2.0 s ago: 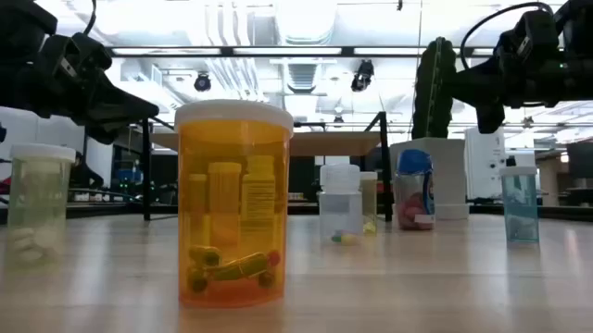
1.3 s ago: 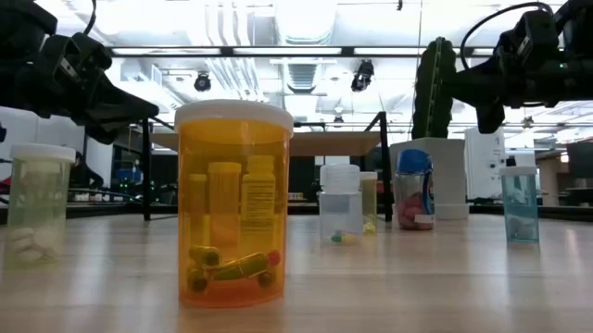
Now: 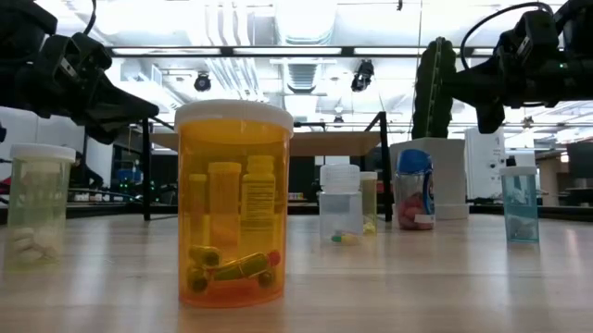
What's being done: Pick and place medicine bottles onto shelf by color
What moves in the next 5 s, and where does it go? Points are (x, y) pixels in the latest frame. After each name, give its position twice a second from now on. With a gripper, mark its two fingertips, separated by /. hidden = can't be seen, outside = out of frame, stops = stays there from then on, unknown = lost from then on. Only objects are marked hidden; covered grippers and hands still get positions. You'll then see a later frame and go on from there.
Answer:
robot's left gripper: (154, 123)/(154, 123) (154, 123)/(154, 123) (155, 122)/(155, 122) (156, 116)/(156, 116) (152, 16)/(152, 16) outside outside (181, 37)/(181, 37) (185, 131)/(178, 123) (199, 171)/(190, 172) (196, 182)/(187, 184)
robot's right gripper: (443, 93)/(441, 98) (436, 91)/(436, 96) (435, 82)/(435, 89) (435, 78)/(435, 85) (435, 74)/(435, 81) (422, 6)/(422, 13) outside outside outside outside outside

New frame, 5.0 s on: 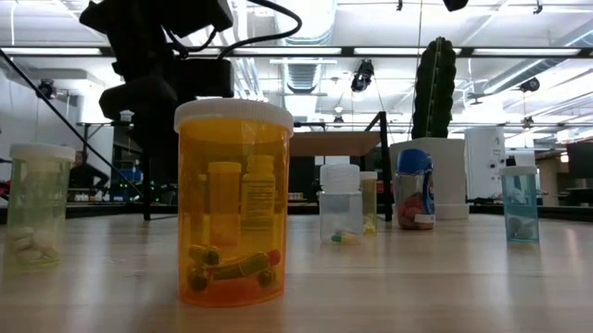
small vial with red pills: (197, 201) (198, 201) (235, 68) (233, 89) hidden hidden hidden hidden hidden hidden hidden
robot's left gripper: (196, 182)/(187, 184) (193, 182)/(188, 183) (238, 55)/(233, 52) (231, 78)/(232, 78) (198, 111)/(200, 111) (203, 120)/(205, 120) (201, 117)/(205, 117) (201, 76)/(207, 73) outside outside outside
robot's right gripper: outside outside outside outside outside outside outside outside (455, 51)/(463, 58) (458, 90)/(428, 98) (447, 133)/(407, 139)

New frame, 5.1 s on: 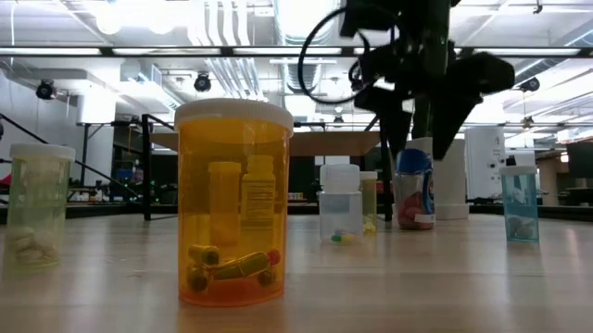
Tums bottle with blue cap: (413, 190) (420, 190) (364, 96) (348, 106) (331, 115) (318, 123) (318, 123) (314, 123) (305, 121) (301, 114) (307, 102)
robot's left gripper: outside outside outside outside outside (289, 1)/outside (281, 73)/(282, 74) (289, 89)/(293, 97) (280, 105)/(283, 120) (285, 106)/(288, 122) (294, 79)/(300, 89)
robot's right gripper: (452, 143)/(411, 149) (439, 154)/(416, 158) (374, 44)/(365, 56) (341, 56)/(341, 56) (342, 23)/(342, 23) (347, 9)/(350, 15) (332, 90)/(336, 92) (337, 129)/(337, 129) (322, 119)/(322, 119) (314, 124)/(314, 124) (314, 122)/(314, 122)

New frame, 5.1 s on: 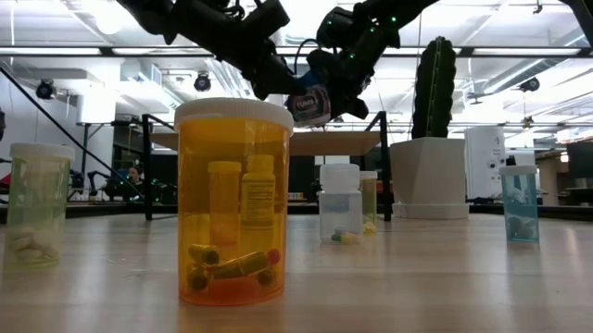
Tums bottle with blue cap: (308, 99) (308, 99) (302, 86) (273, 100) (256, 113) (252, 115) stops
robot's left gripper: (294, 81)/(300, 90) (294, 80)/(301, 85) (287, 74)/(297, 73) (251, 86)/(261, 85) (243, 99)/(255, 97) (241, 95)/(256, 92) (231, 67)/(235, 58) (242, 114)/(242, 114) (240, 107)/(240, 107) outside outside
robot's right gripper: (313, 122)/(313, 122) (307, 110)/(307, 110) (300, 88)/(300, 89) (321, 74)/(321, 74) (324, 68)/(324, 68) (327, 60)/(327, 60) outside (335, 15)/(335, 15) (340, 43)/(340, 43) (310, 37)/(310, 56) (265, 98)/(279, 122)

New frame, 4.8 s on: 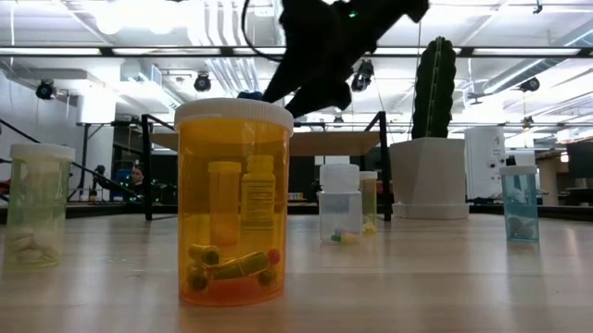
white labeled medicine bottle: (258, 194) (258, 194) (258, 194) (277, 150) (302, 95) (299, 104) (306, 105) (312, 105) (319, 117) stops
robot's right gripper: (279, 80)/(289, 105) (266, 148)/(284, 161) (264, 144)/(274, 151) (280, 52)/(283, 65) (307, 51)/(306, 61) (297, 80)/(294, 84) (299, 89)/(304, 92) (304, 88)/(314, 94) (310, 102)/(321, 107) (310, 107)/(323, 112) (308, 104)/(324, 111)

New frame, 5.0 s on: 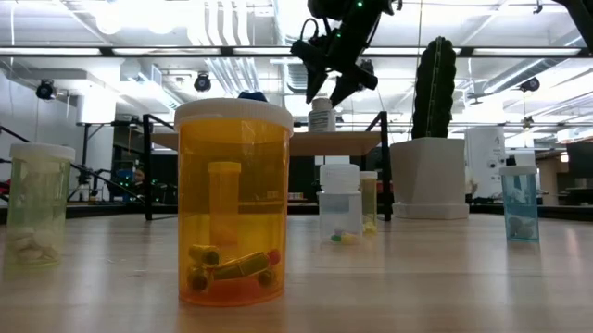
robot's right gripper: (308, 104)/(324, 111) (297, 65)/(312, 75) (309, 62)/(318, 68) (330, 87)/(330, 87) (338, 107)/(338, 107) (337, 110)/(337, 110) (335, 110)/(335, 110) (333, 107)/(333, 107) (326, 116)/(326, 116) (320, 106)/(320, 106) (314, 96)/(314, 96)

